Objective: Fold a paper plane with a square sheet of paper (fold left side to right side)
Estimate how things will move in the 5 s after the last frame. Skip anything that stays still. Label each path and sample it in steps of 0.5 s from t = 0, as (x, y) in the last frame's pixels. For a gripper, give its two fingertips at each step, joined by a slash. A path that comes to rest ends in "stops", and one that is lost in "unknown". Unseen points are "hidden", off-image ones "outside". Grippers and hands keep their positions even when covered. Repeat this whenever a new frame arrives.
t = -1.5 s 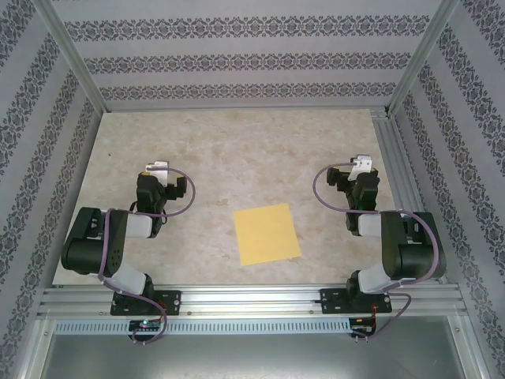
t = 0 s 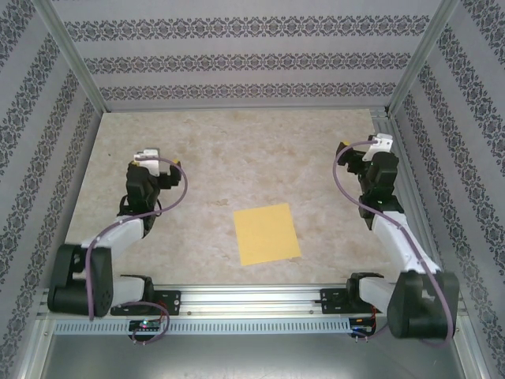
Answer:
robot's left gripper: (145, 162)/(173, 162) (192, 177)/(216, 176) (245, 224)/(266, 226) (247, 234)/(268, 233) (244, 238)/(265, 238) stops
robot's right gripper: (345, 143)/(374, 149) (315, 182)/(339, 193) (281, 211)/(307, 214) (271, 215)/(296, 218) (267, 220)/(291, 222) (259, 219)/(282, 223) (259, 219)/(285, 222) (264, 222)/(291, 224) (254, 222)/(280, 225) (268, 216)/(294, 220) (269, 224)/(296, 226)

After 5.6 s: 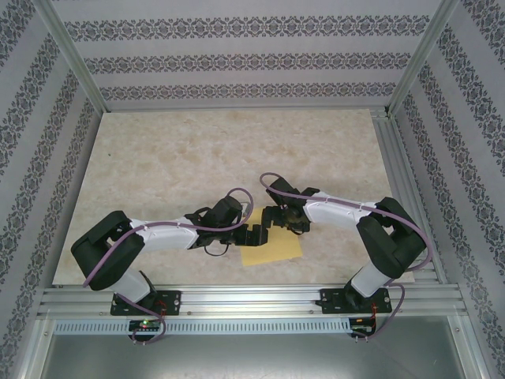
yellow paper sheet: (268, 234) (264, 234) (272, 215) (280, 196) (287, 177) (286, 143) (273, 140) (267, 147) (255, 196) (252, 217) (254, 220)
robot's left gripper: (245, 239)/(266, 238) (245, 239)/(266, 238) (245, 239)/(266, 239) (240, 216)/(261, 215) (230, 184)/(242, 175) (252, 148)/(257, 140) (258, 137)/(257, 134) (255, 142)/(255, 142) (241, 196)/(241, 195) (232, 209)/(234, 208) (238, 204)/(244, 202)
robot's right gripper: (267, 224)/(293, 227) (261, 226)/(287, 228) (260, 227)/(276, 229) (267, 216)/(274, 218) (288, 169)/(290, 172) (290, 134)/(289, 136) (283, 132)/(282, 134) (284, 138)/(285, 143) (291, 175)/(304, 182) (279, 204)/(292, 211) (272, 205)/(284, 212)

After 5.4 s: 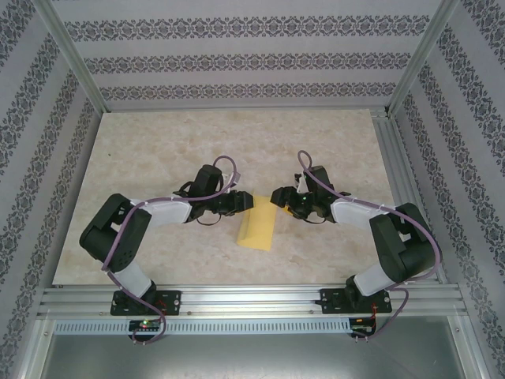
robot's left gripper: (249, 208)/(255, 205) (254, 207)/(261, 204) (255, 208)/(263, 204) (245, 203)/(256, 200) (241, 216)/(258, 216) stops
robot's right gripper: (270, 201)/(280, 209) (263, 191)/(271, 199) (261, 195)/(266, 200) (267, 203)/(267, 203) (272, 206)/(272, 207) (274, 205)/(281, 210) (283, 202)/(292, 208) (283, 202)/(292, 208) stops

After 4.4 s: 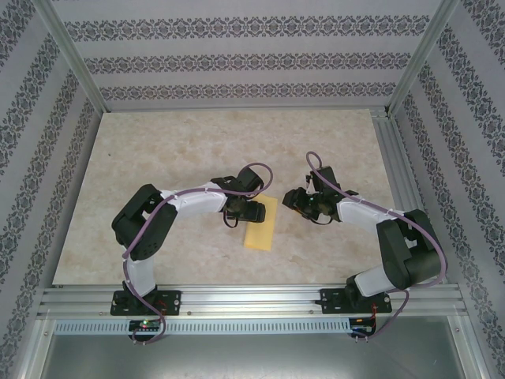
robot's left gripper: (242, 217)/(259, 218) (242, 217)/(259, 218) (242, 217)/(259, 218) (242, 217)/(259, 218) (242, 217)/(259, 218) (242, 217)/(259, 219) (245, 215)/(263, 216) (253, 212)/(266, 212) (253, 220)/(262, 220) (247, 225)/(256, 225) (246, 225)/(255, 225)
robot's right gripper: (283, 203)/(292, 209) (282, 204)/(290, 210) (279, 208)/(285, 213) (275, 211)/(279, 214) (271, 213)/(272, 214) stops

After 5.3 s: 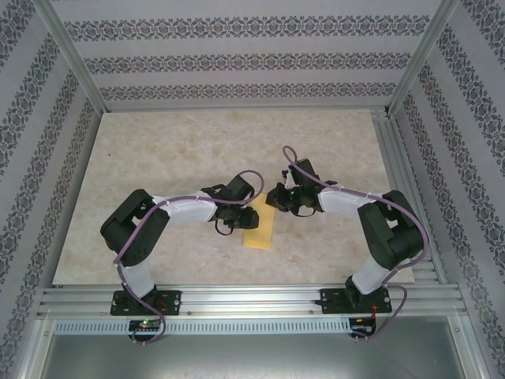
robot's left gripper: (247, 225)/(255, 225) (247, 225)/(255, 225) (247, 225)/(255, 225) (248, 226)/(256, 226) (248, 231)/(256, 232) (246, 239)/(254, 240) (248, 246)/(256, 247) (243, 245)/(252, 247) (250, 229)/(258, 229) (252, 234)/(260, 234) (253, 235)/(260, 234)
robot's right gripper: (265, 203)/(267, 204) (252, 197)/(253, 198) (250, 200)/(252, 200) (252, 200)/(253, 201) (252, 200)/(253, 201) (252, 200)/(253, 201) (252, 200)/(253, 201) (252, 200)/(253, 201) (251, 201)/(253, 201) (251, 200)/(253, 201) (267, 185)/(271, 187)

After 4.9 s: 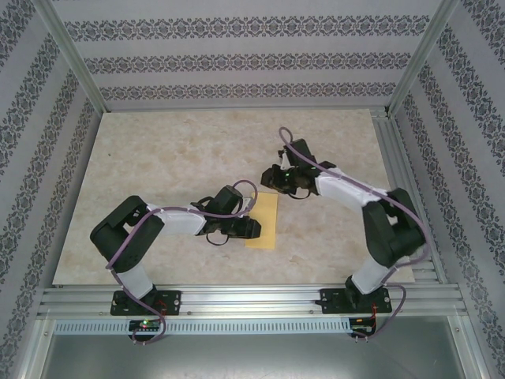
robot's left gripper: (253, 235)/(260, 235) (252, 235)/(260, 234) (252, 235)/(259, 235) (260, 222)/(268, 222) (258, 224)/(265, 224) (255, 224)/(262, 224) (256, 216)/(263, 216) (256, 207)/(264, 207) (255, 193)/(264, 192) (246, 184)/(254, 183) (260, 203)/(267, 202)
robot's right gripper: (261, 184)/(266, 186) (272, 235)/(274, 236) (265, 244)/(266, 245) (265, 244)/(266, 244) (266, 244)/(267, 244) stops

